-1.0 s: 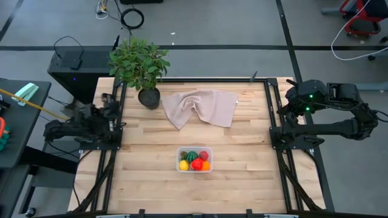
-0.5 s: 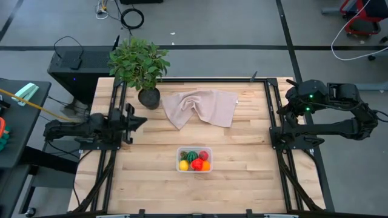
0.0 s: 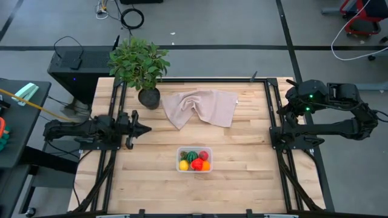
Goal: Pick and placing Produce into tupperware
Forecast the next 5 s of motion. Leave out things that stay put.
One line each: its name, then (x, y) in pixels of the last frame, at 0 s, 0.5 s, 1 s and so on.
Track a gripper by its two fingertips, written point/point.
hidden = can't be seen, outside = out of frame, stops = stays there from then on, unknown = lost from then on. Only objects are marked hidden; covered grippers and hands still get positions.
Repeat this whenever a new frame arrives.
robot's right gripper: (276, 113)/(276, 112) (273, 105)/(274, 105) (325, 76)/(325, 75) (336, 76)/(336, 75) (292, 85)/(292, 85) (267, 96)/(267, 95) (257, 103)/(257, 103) (247, 113)/(247, 113) (242, 124)/(242, 124) (239, 130)/(239, 130) (239, 129)/(239, 128)

